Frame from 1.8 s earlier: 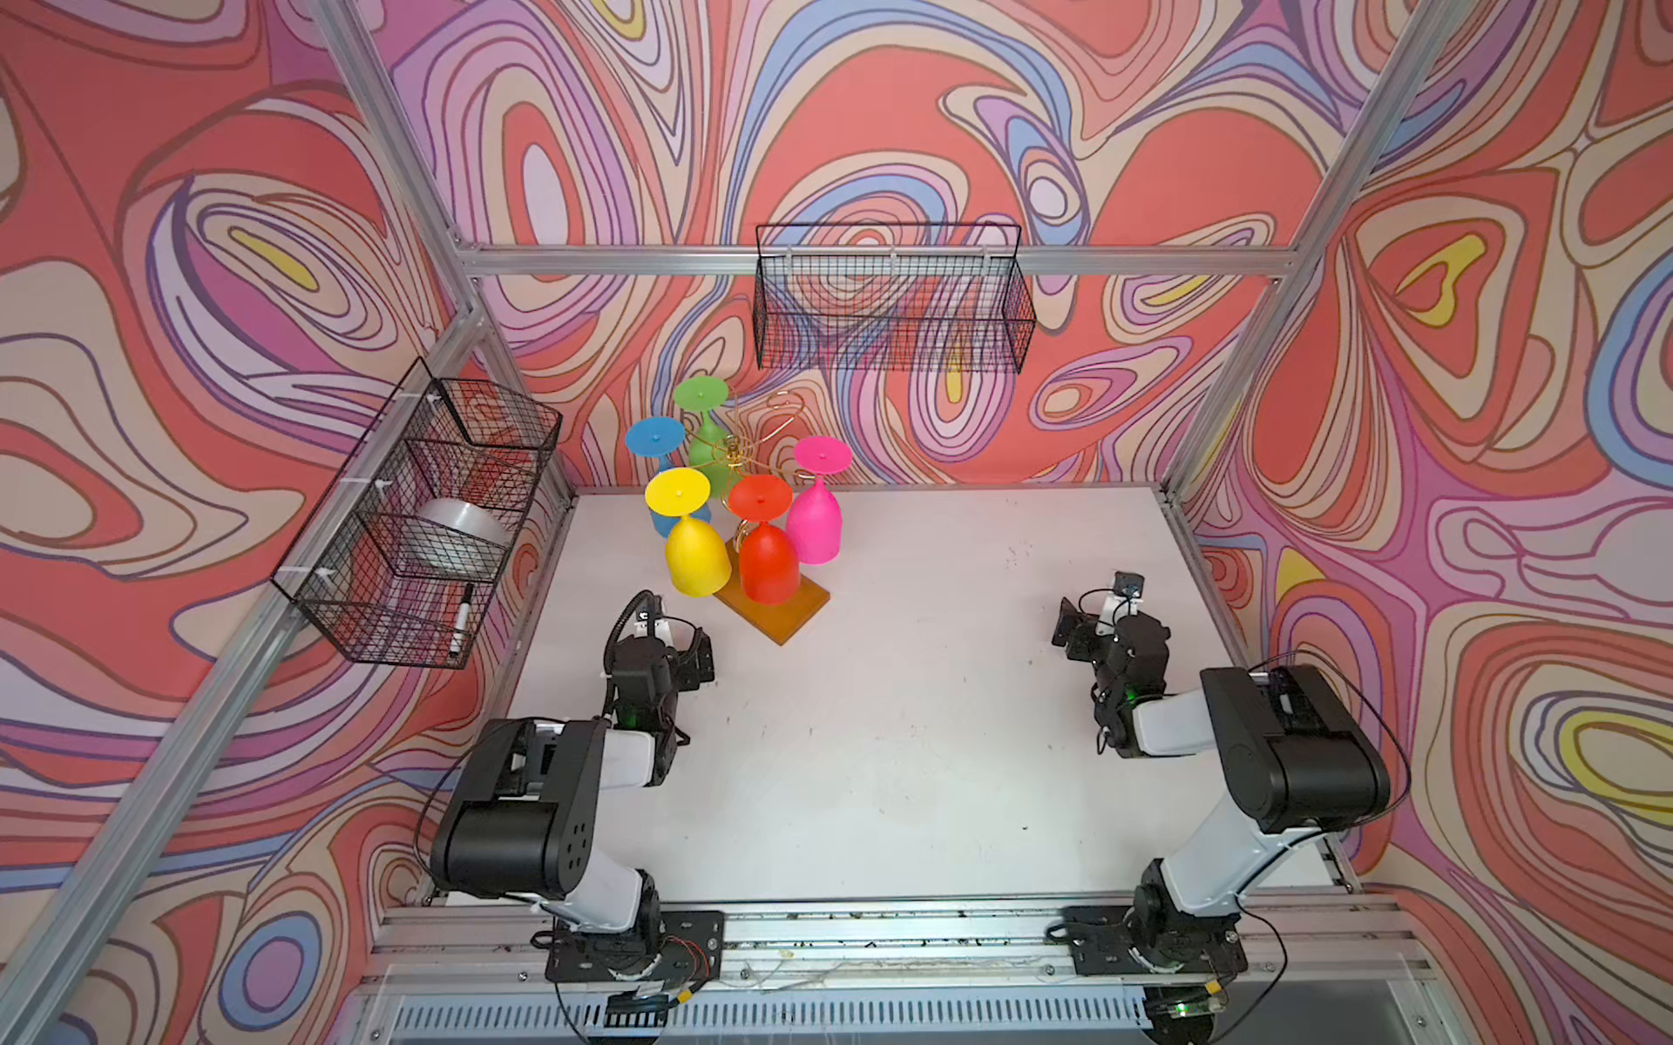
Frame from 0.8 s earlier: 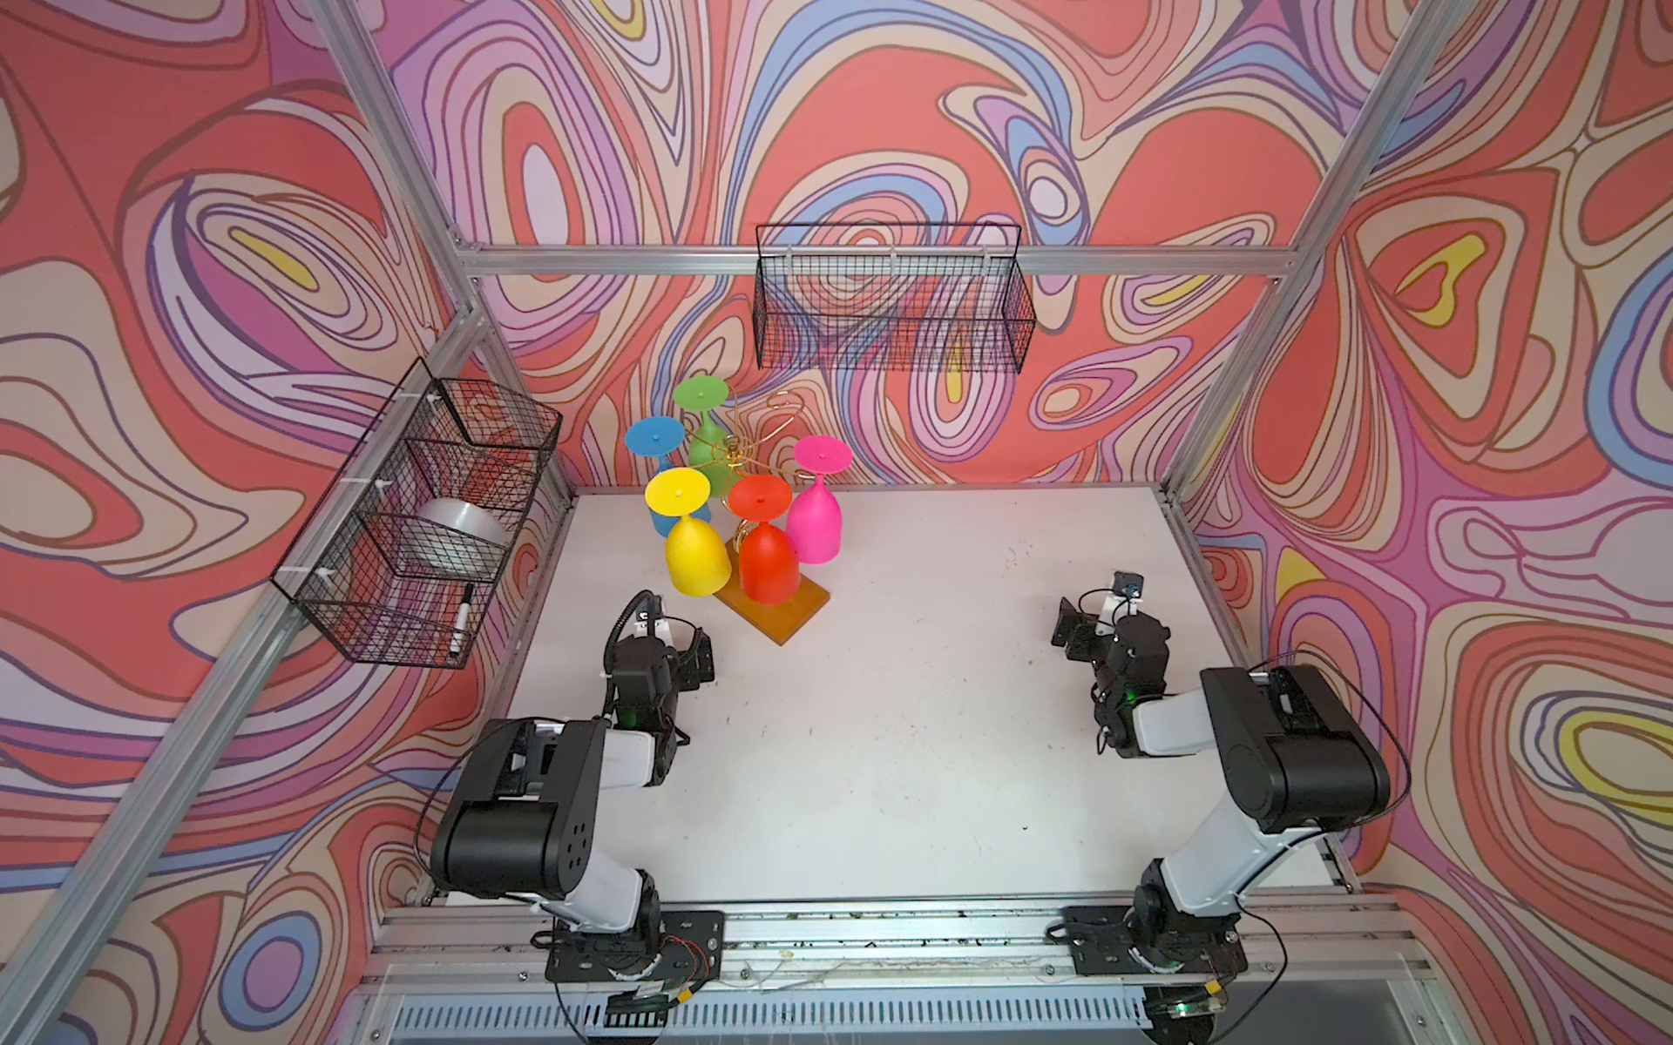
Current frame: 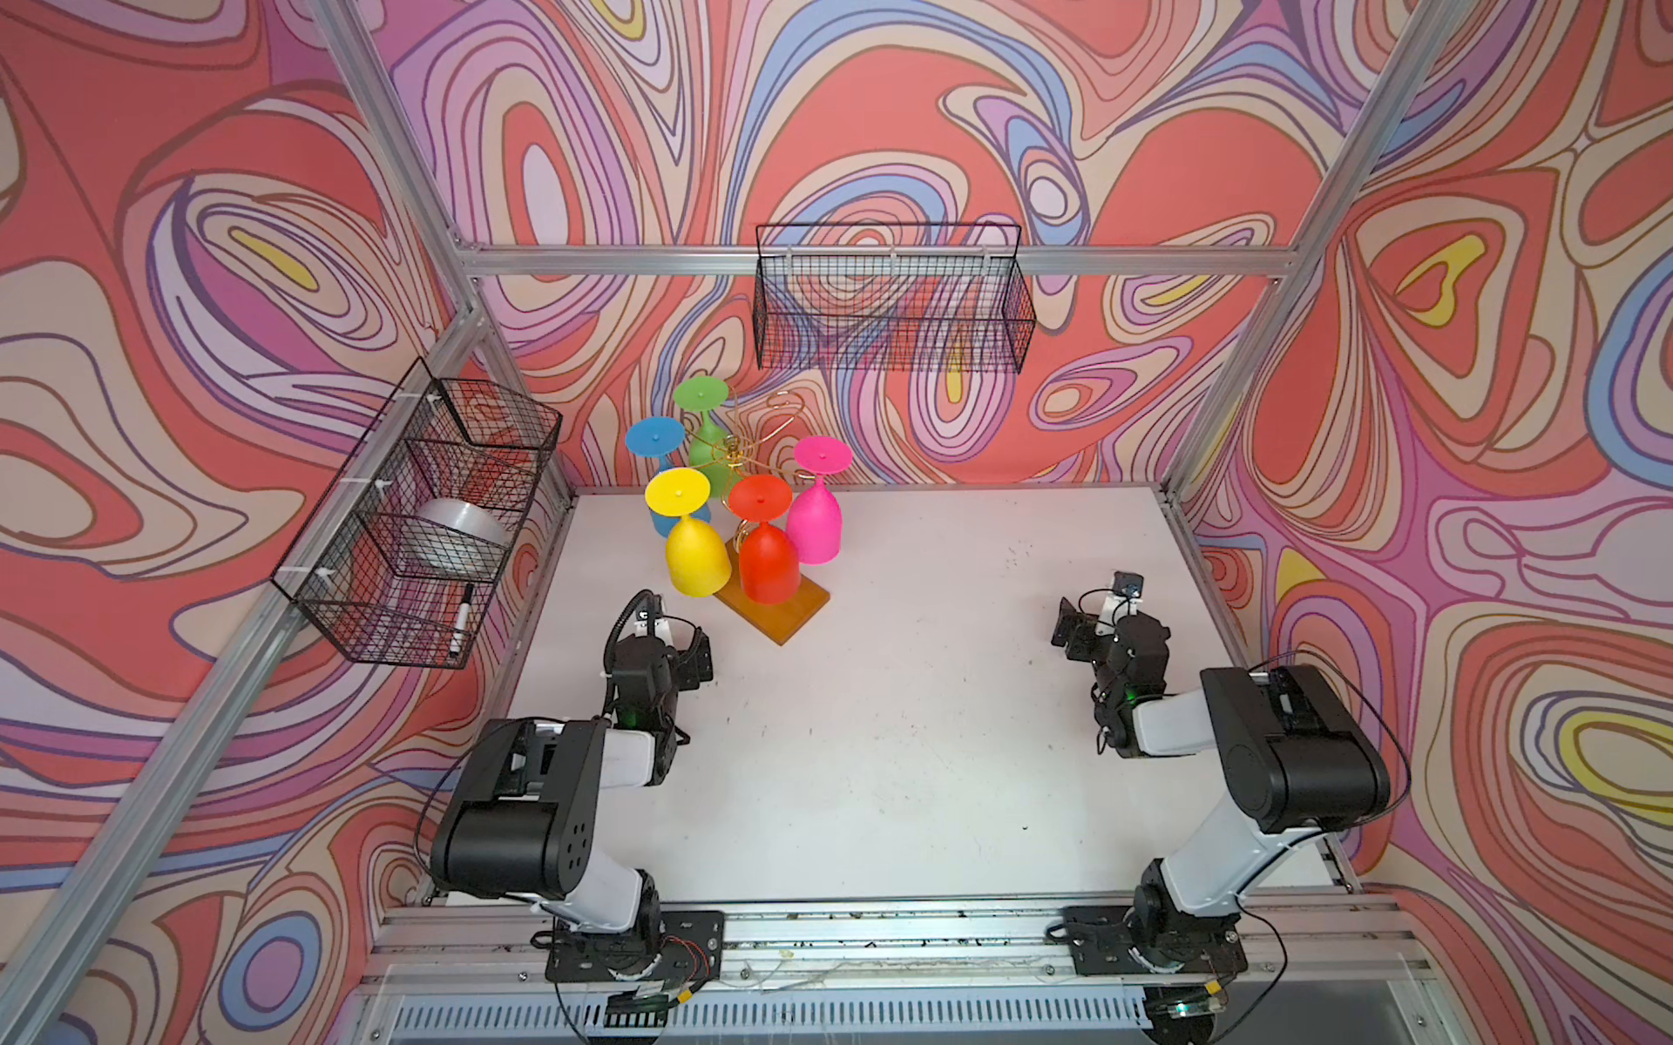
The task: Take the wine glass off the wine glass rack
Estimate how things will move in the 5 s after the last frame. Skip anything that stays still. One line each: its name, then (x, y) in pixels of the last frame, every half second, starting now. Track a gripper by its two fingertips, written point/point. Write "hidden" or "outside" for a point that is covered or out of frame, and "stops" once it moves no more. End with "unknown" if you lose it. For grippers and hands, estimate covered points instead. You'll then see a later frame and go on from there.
robot's left gripper: (637, 636)/(698, 631) (645, 633)/(707, 631) (646, 636)/(709, 636) (663, 620)/(730, 625) (675, 608)/(749, 617) (642, 577)/(729, 583) (628, 529)/(722, 537) (651, 486)/(722, 492) (709, 489)/(760, 511) (705, 502)/(752, 528) (702, 501)/(750, 529)
robot's right gripper: (1061, 602)/(1120, 609) (1062, 601)/(1120, 609) (1058, 612)/(1118, 618) (1064, 599)/(1128, 606) (1089, 572)/(1155, 589) (1016, 538)/(1081, 549) (958, 473)/(1018, 482) (895, 459)/(934, 471) (863, 469)/(880, 485) (849, 453)/(859, 471) (841, 453)/(846, 469)

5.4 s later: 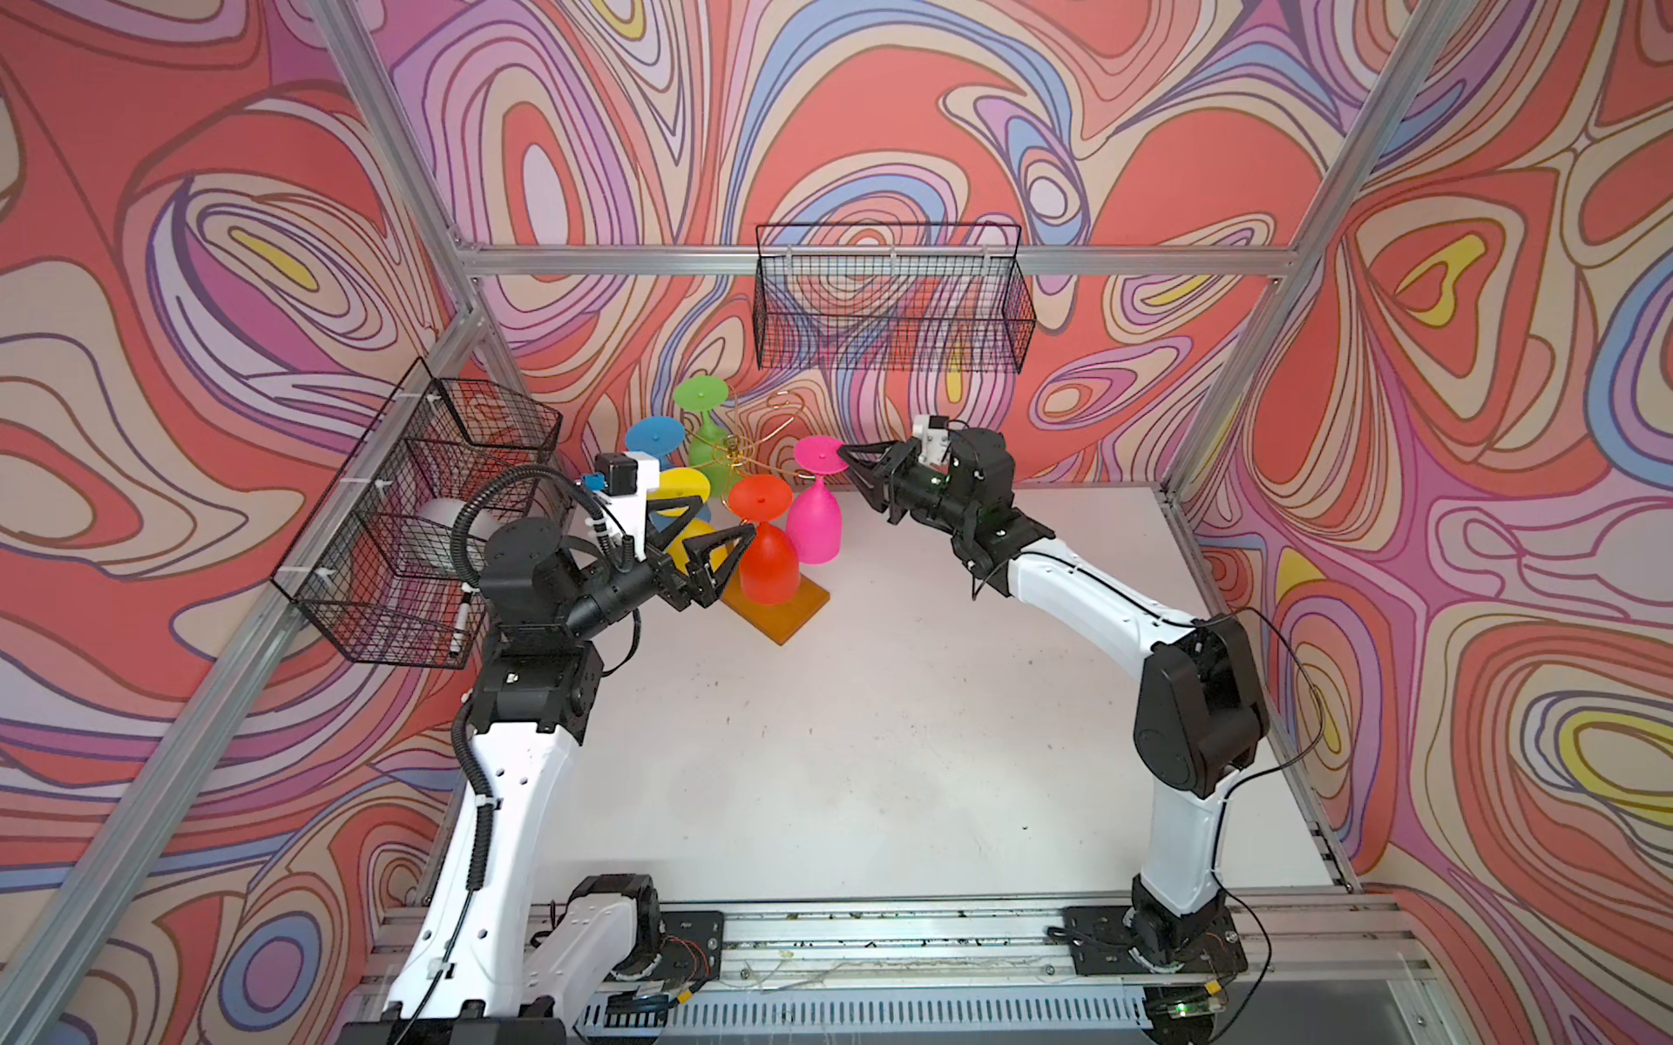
pink wine glass: (816, 504) (814, 497) (814, 491) (819, 487) (820, 490) (815, 493) (800, 479) (800, 468) (809, 457) (825, 450) (851, 455)
robot's right gripper: (840, 448)/(842, 459) (842, 445)/(842, 445) (842, 442)/(842, 442) (848, 441)/(848, 441) (846, 444)/(846, 444) (826, 448)/(826, 448) (810, 435)/(810, 435) (811, 424)/(811, 424) (817, 419)/(817, 419) (835, 406)/(835, 406) (862, 415)/(862, 415)

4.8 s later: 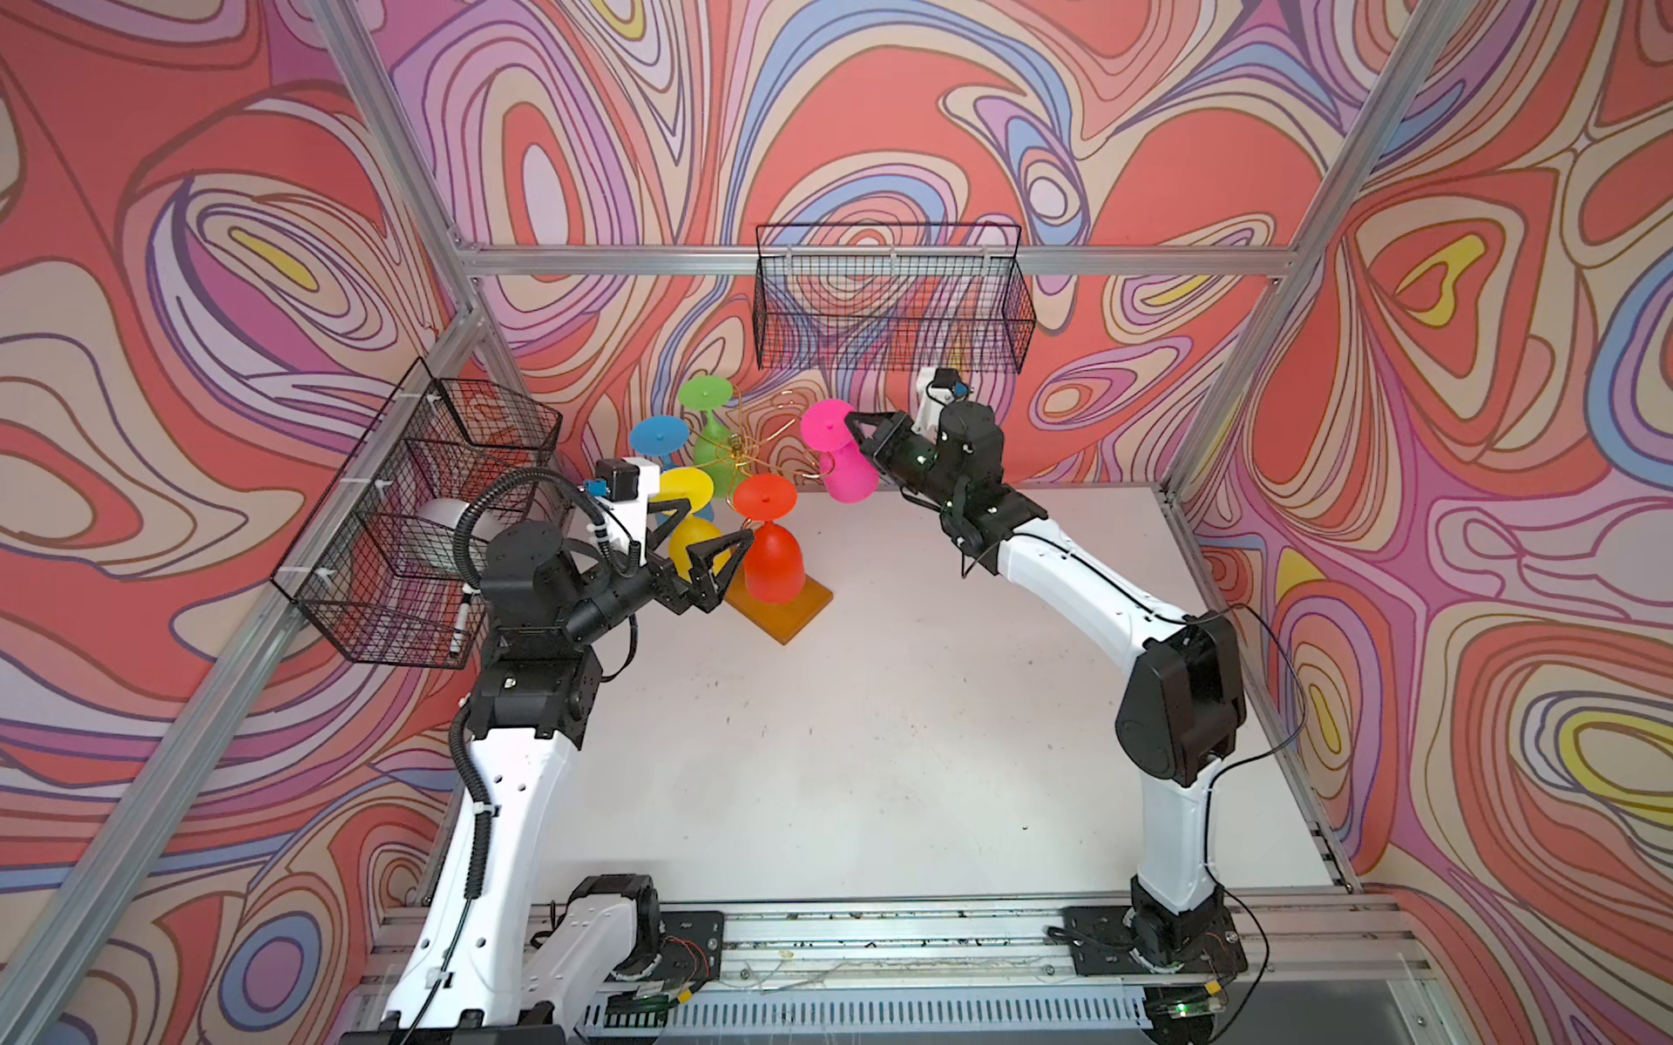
pink wine glass: (839, 452) (868, 460) (912, 475) (961, 516) (1009, 556) (1011, 585) (989, 611) (954, 642) (915, 658) (896, 656) (875, 669)
robot's left gripper: (691, 504)/(749, 535) (691, 506)/(750, 537) (690, 506)/(748, 535) (700, 511)/(761, 536) (772, 522)/(836, 558) (872, 577)/(932, 614) (855, 649)/(912, 655) (799, 721)/(844, 703) (781, 762)/(811, 724) (800, 758)/(811, 715) (792, 760)/(795, 721)
robot's right gripper: (850, 415)/(850, 415) (878, 425)/(878, 425) (917, 445)/(917, 445) (965, 491)/(965, 491) (998, 547)/(998, 547) (1014, 588)/(1014, 588) (1009, 612)/(1009, 612) (916, 682)/(916, 682) (884, 705)/(884, 705) (855, 729)/(855, 729) (843, 746)/(843, 746)

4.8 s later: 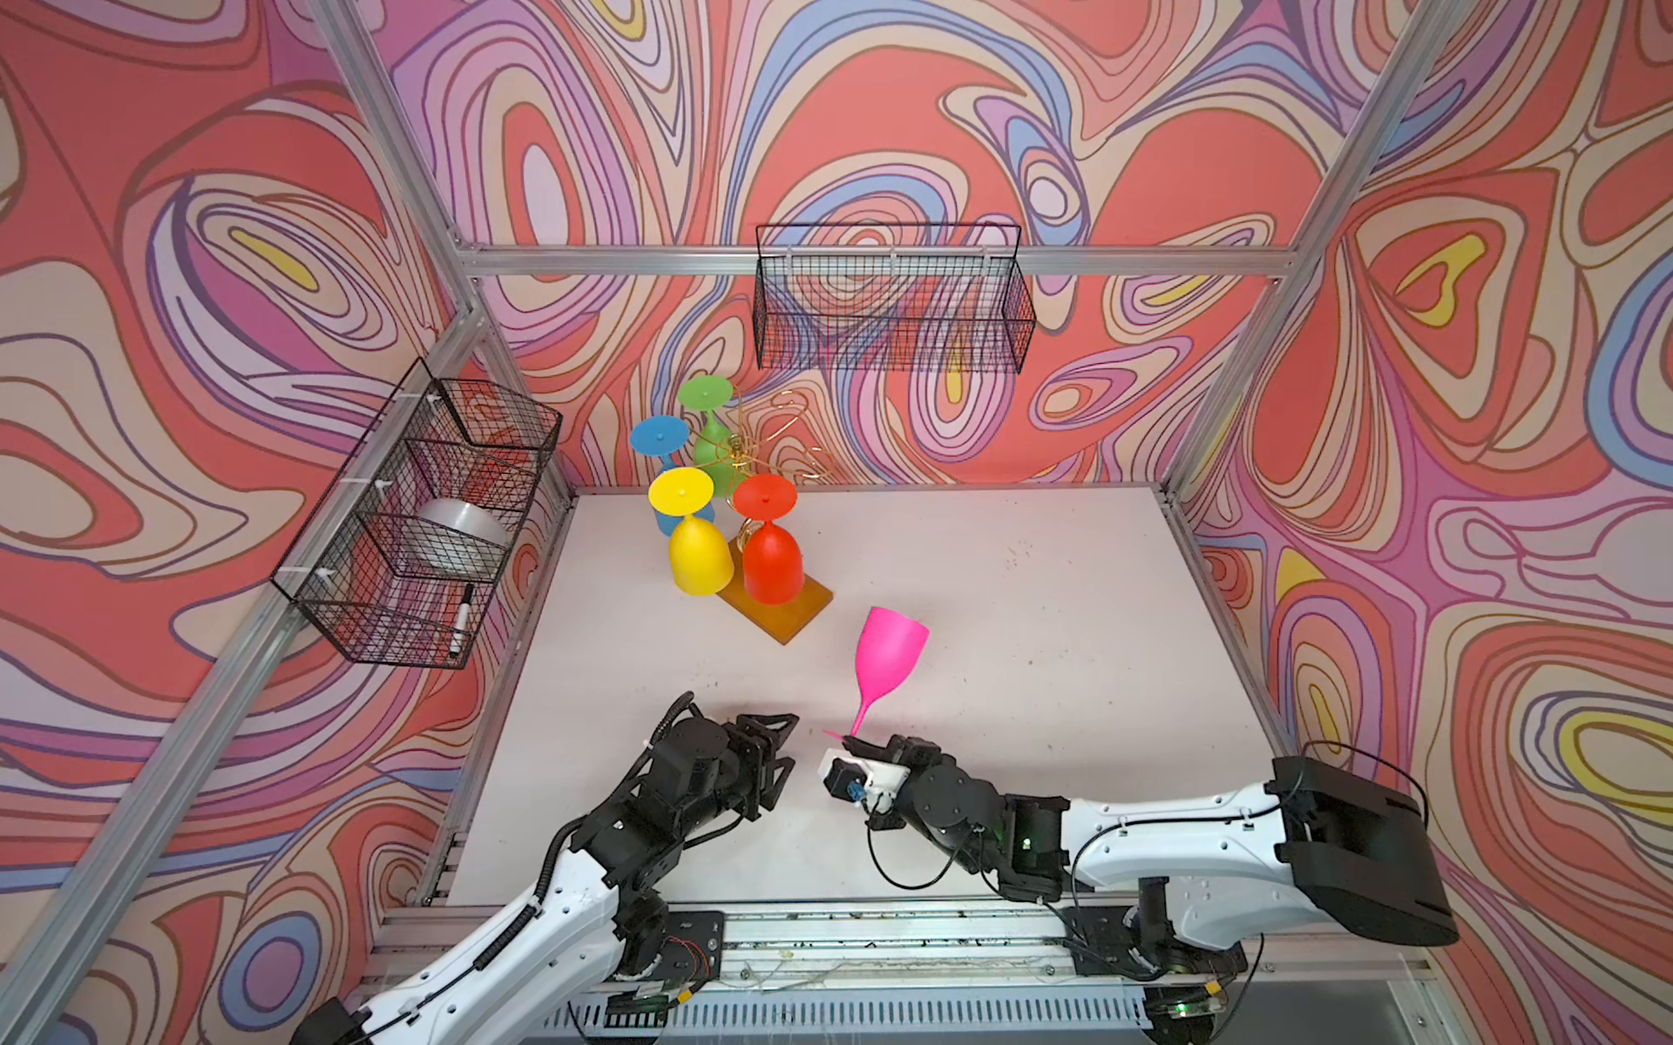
pink wine glass: (881, 666) (864, 674) (850, 676) (845, 674) (838, 672) (832, 678) (833, 688) (838, 696) (841, 694) (838, 688) (835, 681)
robot's left gripper: (791, 759)/(795, 719) (798, 766)/(801, 728) (806, 749)/(808, 717) (808, 745)/(809, 724) (803, 737)/(803, 734) (798, 743)/(798, 741) (796, 751)/(796, 748) (796, 751)/(796, 748) (795, 737)/(796, 735) (788, 727)/(789, 725) (788, 719)/(789, 717)
robot's right gripper: (846, 742)/(846, 742) (832, 755)/(832, 755) (821, 757)/(821, 757) (815, 756)/(815, 756) (810, 755)/(810, 755) (809, 766)/(814, 750) (809, 754)/(824, 720) (859, 631)/(886, 605) (841, 620)/(864, 606) (834, 647)/(855, 636) (834, 643)/(850, 635)

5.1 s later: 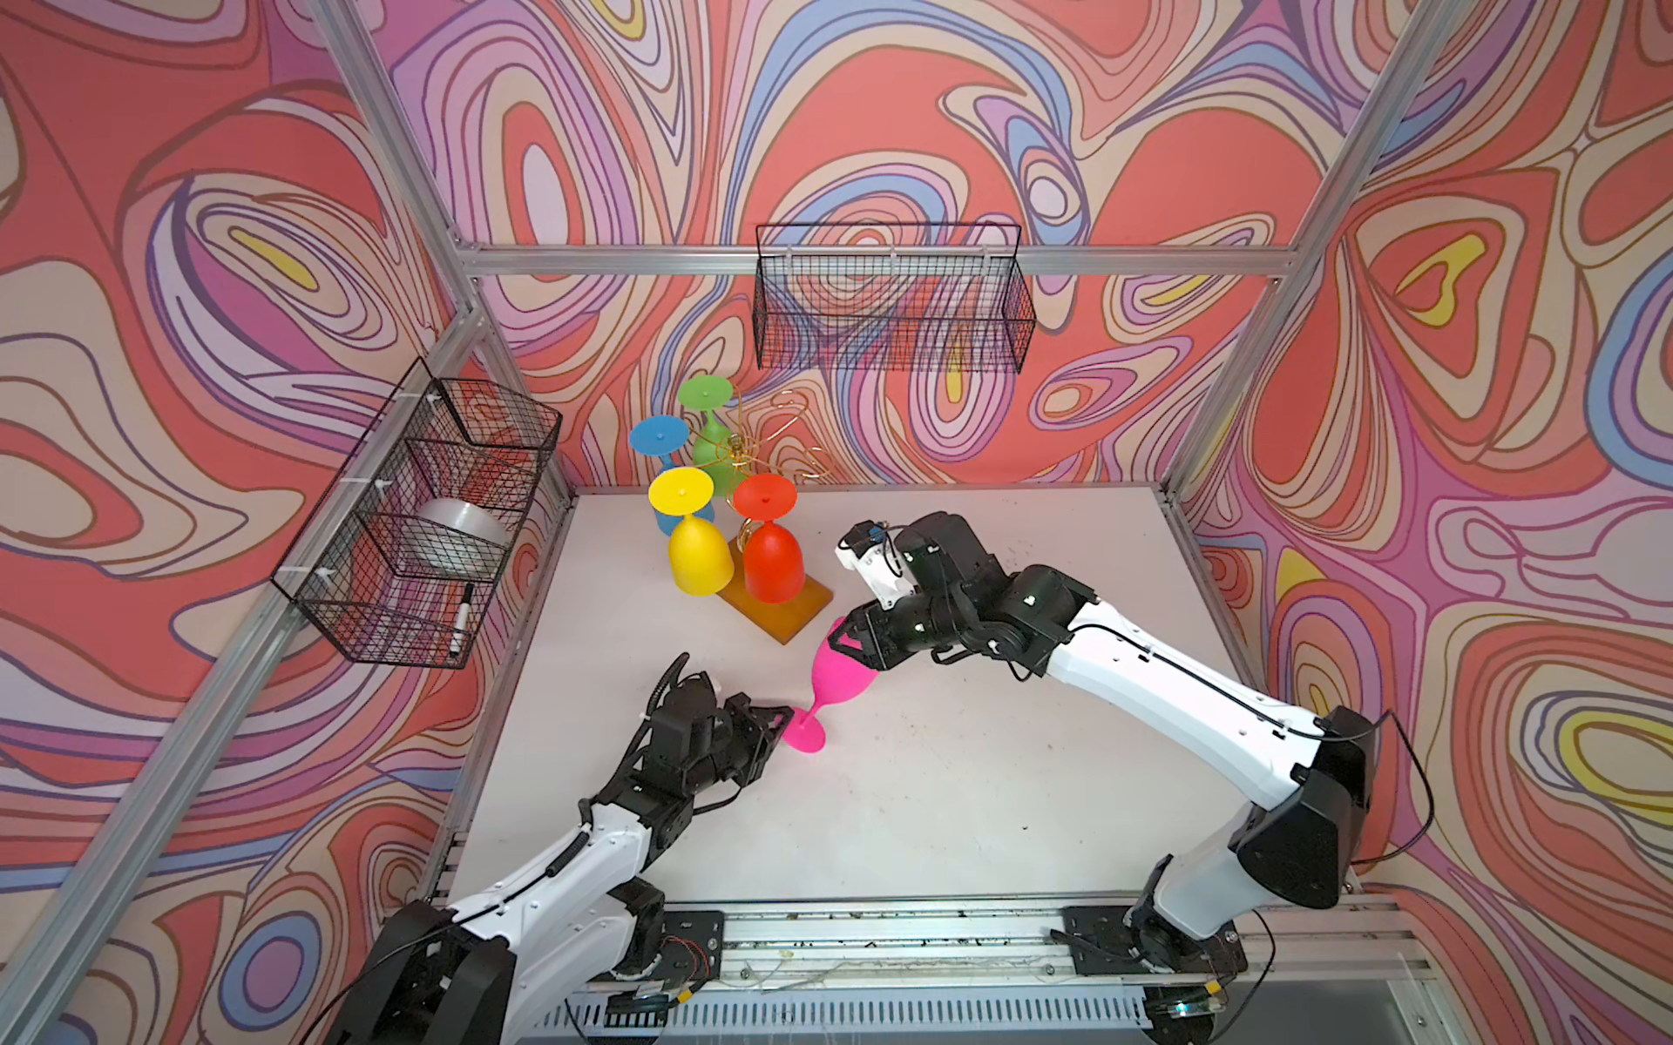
pink wine glass: (834, 679) (834, 671) (836, 667) (843, 662) (912, 615) (1027, 541) (1129, 522) (1132, 520) (1127, 510) stops
robot's left gripper: (789, 715)/(790, 713) (789, 709)/(790, 707) (791, 706)/(792, 704) (783, 707)/(791, 684) (767, 693)/(794, 654) (748, 653)/(794, 632) (725, 614)/(787, 624) (749, 591)/(809, 621) (767, 601)/(822, 634) stops
robot's right gripper: (831, 641)/(847, 634) (829, 645)/(841, 639) (833, 645)/(833, 645) (834, 644)/(834, 644) (914, 584)/(914, 584) (1027, 506)/(1027, 506) (1123, 481)/(1123, 481) stops

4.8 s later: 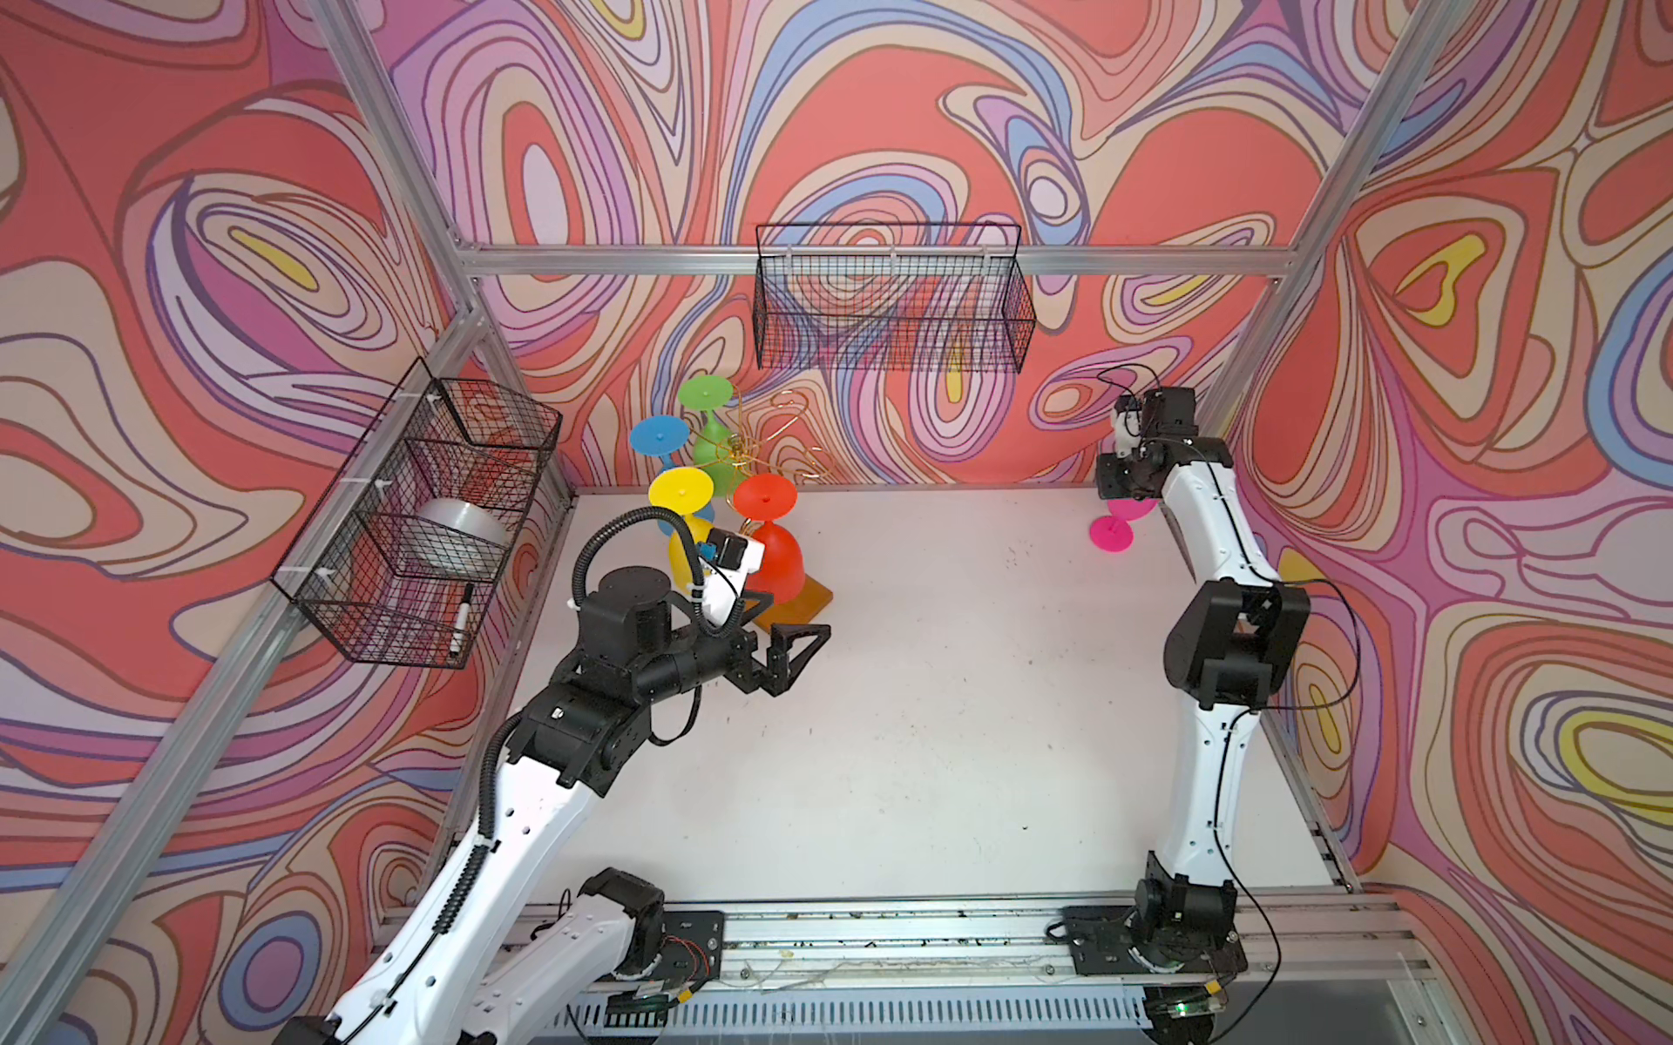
robot's left gripper: (774, 599)/(826, 631) (775, 598)/(828, 630) (774, 599)/(827, 629) (771, 602)/(825, 633) (770, 605)/(823, 636) (761, 605)/(816, 639) (724, 597)/(788, 629) (666, 593)/(741, 610) stops
robot's right gripper: (1112, 480)/(1112, 480) (1104, 477)/(1118, 476) (1093, 467)/(1133, 468) (1103, 437)/(1161, 443) (1037, 482)/(1099, 488) (951, 491)/(1003, 499) (912, 491)/(955, 503) (880, 485)/(905, 503) (837, 493)/(845, 509) (791, 483)/(795, 496) (780, 490)/(782, 498)

